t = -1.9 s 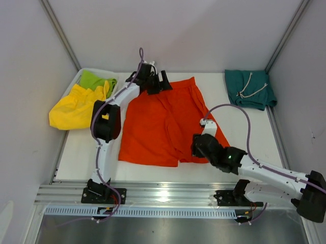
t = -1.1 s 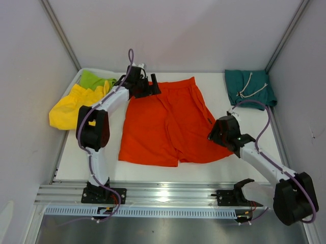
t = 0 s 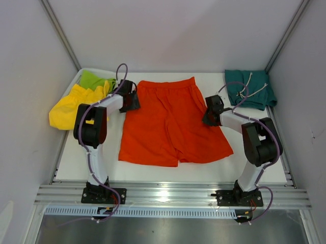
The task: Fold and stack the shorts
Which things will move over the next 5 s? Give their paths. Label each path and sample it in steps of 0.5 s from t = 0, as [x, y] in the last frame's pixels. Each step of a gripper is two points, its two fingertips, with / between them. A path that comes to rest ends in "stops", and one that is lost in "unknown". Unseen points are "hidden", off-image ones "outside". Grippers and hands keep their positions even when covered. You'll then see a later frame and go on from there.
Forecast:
orange shorts: [171, 126] [173, 123] [176, 125] [179, 126] stops
robot's left gripper: [127, 111]/[137, 109] [130, 114]/[131, 113] [133, 130]/[133, 130] [134, 146]/[149, 140] [119, 138]/[134, 130] [118, 132]/[132, 124] [119, 125]/[132, 117] [121, 121]/[129, 116] [121, 120]/[128, 114] [121, 120]/[128, 114] [123, 118]/[125, 116]
robot's right gripper: [205, 122]/[205, 122] [207, 113]/[207, 113] [202, 102]/[202, 102] [194, 96]/[194, 96] [189, 88]/[201, 91] [168, 145]/[180, 140] [173, 172]/[183, 165] [175, 174]/[182, 169] [178, 180]/[187, 173] [172, 189]/[180, 181] [174, 187]/[179, 182]

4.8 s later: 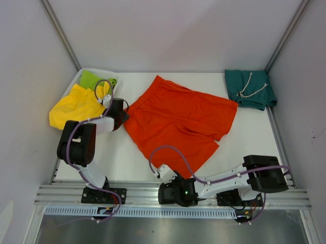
robot's left gripper: [122, 119]/[126, 116] [123, 117]/[124, 116] [124, 116]/[124, 116] [124, 114]/[124, 114] stops
robot's right gripper: [174, 189]/[180, 182] [177, 183]/[181, 180] [177, 182]/[177, 182] [172, 185]/[177, 180] [171, 188]/[177, 181] [169, 187]/[174, 182] [169, 187]/[175, 181] [172, 179]/[179, 172] [172, 182]/[179, 176] [173, 181]/[173, 181] [161, 193]/[161, 193]

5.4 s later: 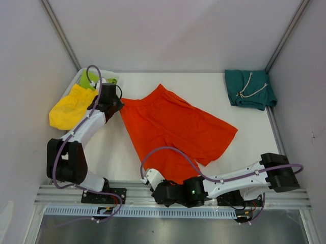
orange shorts: [172, 132] [158, 135] [156, 132] [160, 127] [165, 122] [165, 121] [166, 122] [168, 123] [167, 123] [167, 126] [171, 135]
robot's left gripper: [119, 105]/[119, 105] [105, 97]/[105, 97] [113, 87]/[113, 87] [118, 84]/[118, 84] [124, 81]/[124, 81] [129, 83]/[130, 83] [132, 79]/[140, 68] [129, 74]/[140, 64] [124, 105]/[137, 97] [123, 113]/[136, 105] [126, 118]/[138, 110]
robot's right gripper: [158, 196]/[158, 196] [150, 193]/[150, 193] [169, 153]/[169, 153] [189, 130]/[189, 130] [205, 124]/[205, 124] [205, 126]/[205, 126] [208, 133]/[212, 134] [206, 125]/[217, 128] [172, 130]/[181, 131] [162, 149]/[167, 148] [170, 160]/[173, 158]

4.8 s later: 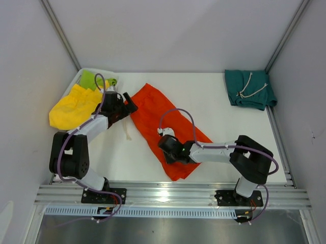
orange shorts: [168, 134] [176, 137] [180, 139] [182, 140] [179, 138] [169, 137] [165, 141] [164, 143] [163, 140] [167, 135] [170, 131]
robot's left gripper: [124, 115]/[137, 108] [130, 122]/[142, 114] [132, 122]/[142, 112] [142, 117]/[143, 115] [136, 113]/[137, 113] [124, 113]/[125, 112] [121, 123]/[122, 122] [119, 132]/[120, 132] [125, 129]/[126, 129] [144, 134]/[145, 134] [150, 128]/[151, 129]
robot's right gripper: [167, 158]/[169, 157] [176, 165]/[184, 161] [179, 166]/[187, 163] [179, 167]/[187, 163] [180, 165]/[190, 162] [177, 160]/[188, 156] [170, 146]/[170, 146] [161, 144]/[161, 144] [158, 140]/[158, 140] [156, 138]/[156, 138] [156, 139]/[156, 139]

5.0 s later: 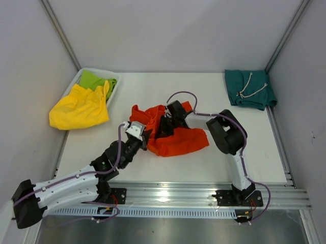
orange shorts: [171, 131] [169, 131] [173, 129] [176, 129] [175, 130] [170, 133] [166, 138] stops
robot's left gripper: [150, 128]/[152, 129] [159, 130]/[160, 131] [156, 127]/[158, 128] [155, 126]/[156, 127] [155, 126]/[156, 127] [159, 130]/[160, 131] [168, 136]/[169, 137] [171, 138]/[172, 139] [174, 139]/[175, 140] [184, 143]/[185, 144] [184, 137]/[194, 152]
robot's right gripper: [155, 139]/[155, 139] [152, 141]/[152, 141] [159, 129]/[162, 131] [179, 120]/[183, 121] [193, 136]/[197, 137] [179, 148]/[182, 149] [172, 150]/[175, 151] [172, 143]/[176, 144] [172, 130]/[176, 132] [174, 124]/[177, 126] [173, 115]/[177, 116]

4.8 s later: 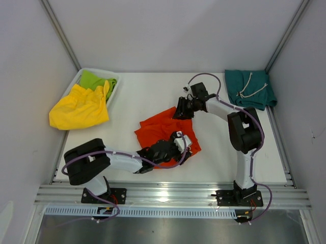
orange shorts: [168, 138] [168, 138] [169, 138] [169, 138] [167, 138] [162, 137] [162, 137] [165, 131] [181, 110] [195, 94] [213, 83]
robot's left gripper: [184, 140]/[193, 153] [178, 123]/[191, 138] [158, 130]/[173, 138] [154, 138]/[169, 143] [151, 138]/[166, 142] [150, 139]/[165, 143] [151, 138]/[166, 143] [151, 139]/[166, 145] [150, 133]/[166, 138] [150, 137]/[165, 142] [153, 138]/[168, 143]
robot's right gripper: [173, 119]/[177, 120] [177, 108]/[188, 112] [188, 126]/[200, 130] [191, 134]/[201, 139] [183, 134]/[192, 138] [175, 136]/[183, 138] [171, 137]/[178, 138] [174, 136]/[175, 136] [193, 111]/[194, 111] [207, 95]/[208, 95] [226, 83]/[227, 84]

